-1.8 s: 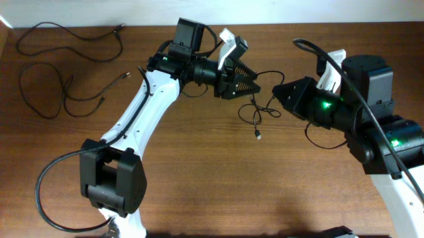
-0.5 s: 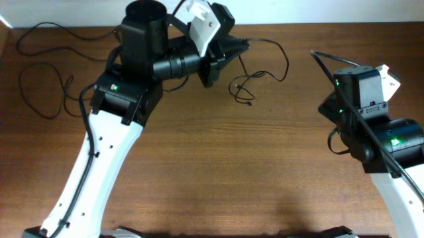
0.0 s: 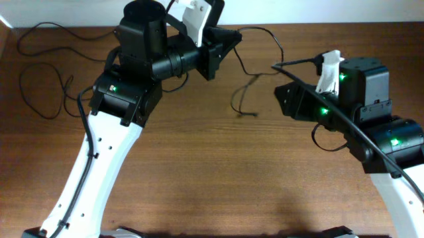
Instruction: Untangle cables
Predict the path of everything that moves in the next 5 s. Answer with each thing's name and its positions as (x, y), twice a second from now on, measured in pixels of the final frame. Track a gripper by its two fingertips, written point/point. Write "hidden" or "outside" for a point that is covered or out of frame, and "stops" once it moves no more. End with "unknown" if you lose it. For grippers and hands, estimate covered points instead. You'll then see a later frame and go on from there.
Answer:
thin black USB cable: (255, 73) (267, 77) (275, 85) (282, 64) (286, 66) (264, 68) (243, 70) (217, 78) (180, 96) (144, 114) (112, 128)
robot's left gripper: (237, 35)/(237, 35) (248, 41)/(248, 41) (243, 39)/(243, 39) (227, 31)/(227, 31) (221, 29)/(221, 29) (218, 34)/(218, 34) (215, 35)/(215, 35) (211, 40)/(211, 40) (186, 64)/(186, 64) (110, 89)/(110, 89) (60, 99)/(60, 99)
robot's right gripper: (276, 91)/(294, 93) (272, 74)/(291, 75) (306, 85)/(327, 92) (340, 92)/(361, 103) (349, 96)/(373, 108) (342, 93)/(369, 108) (326, 90)/(358, 106) (317, 94)/(349, 105) stops

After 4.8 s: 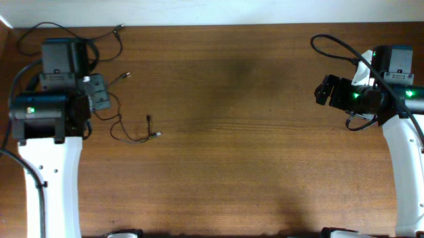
thin black USB cable: (122, 124) (98, 133) (74, 142) (63, 145) (56, 147) (52, 149) (52, 149) (52, 149) (52, 149) (54, 150) (57, 151)
robot's left gripper: (80, 93)/(80, 93) (39, 111)/(39, 111) (6, 130)/(6, 130) outside outside outside (49, 141)/(57, 132) (56, 144)/(56, 144) (69, 146)/(69, 146) (76, 149)/(76, 149) (85, 150)/(85, 150)

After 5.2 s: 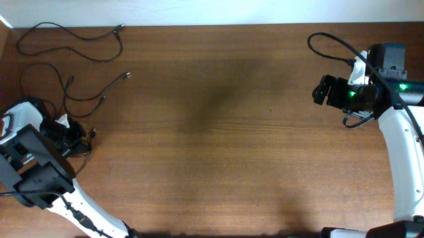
thin black USB cable: (60, 151) (64, 152) (68, 153) (65, 153) (63, 153) (63, 153) (62, 153) (57, 155) (46, 160) (38, 163) (38, 163)
robot's left gripper: (90, 151)/(90, 151) (100, 149)/(100, 149) (81, 138)/(81, 138) (27, 158)/(32, 149) outside/(4, 173) outside/(7, 174) (10, 186)/(11, 183) outside outside outside (14, 120)/(15, 119)
robot's right gripper: (315, 93)/(346, 105) (315, 93)/(346, 105) (315, 94)/(346, 105) (313, 95)/(344, 106) (308, 96)/(338, 108) (307, 96)/(336, 108) (304, 96)/(332, 108) stops

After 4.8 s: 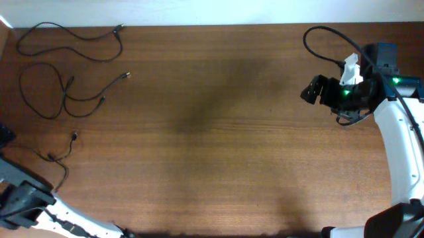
thin black USB cable: (38, 163) (38, 163) (38, 164) (38, 164) (38, 164) (38, 164) (43, 163) (48, 162) (53, 161) (53, 161) (57, 159)
robot's left gripper: outside/(8, 138) (49, 142)/(49, 142) (40, 158)/(40, 158) (37, 159)/(37, 159) (49, 181)/(49, 181) (59, 181)/(59, 181) (76, 165)/(76, 165) (84, 155)/(84, 155) (57, 137)/(61, 134) (59, 152)/(59, 152) (76, 146)/(76, 146)

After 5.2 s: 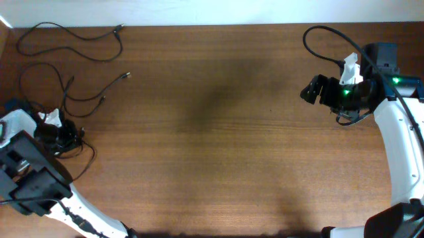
robot's left gripper: (82, 145)/(82, 145) (101, 152)/(101, 152) (52, 137)/(52, 137) (5, 183)/(5, 183) (21, 208)/(21, 208) (14, 190)/(14, 190) (6, 173)/(6, 173) (6, 164)/(6, 164) outside (67, 74)/(84, 56) (146, 63)/(175, 59)
robot's right gripper: (303, 94)/(330, 107) (303, 94)/(330, 107) (303, 94)/(330, 106) (303, 93)/(331, 105) (303, 93)/(330, 105) (302, 92)/(329, 106) (301, 94)/(328, 108) (301, 94)/(328, 109) (307, 93)/(336, 107) (314, 117)/(346, 130) (340, 166)/(381, 176)

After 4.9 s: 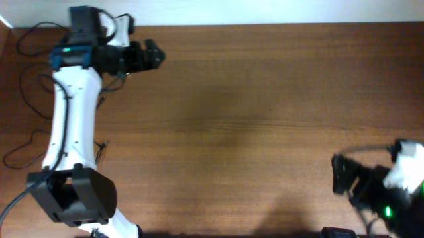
robot's left gripper: (136, 63)/(165, 56) (150, 63)/(180, 61) (150, 63)/(180, 61) (149, 63)/(180, 61) (149, 63)/(180, 61) (149, 63)/(180, 61) (149, 63)/(180, 61) (149, 63)/(180, 61) (149, 63)/(180, 61) (148, 72)/(179, 68) (143, 104)/(175, 101)
robot's right gripper: (335, 157)/(375, 167) (339, 179)/(380, 189) (337, 184)/(378, 195) (336, 154)/(376, 163) (320, 142)/(355, 144) (320, 138)/(353, 142) (316, 142)/(352, 144) stops

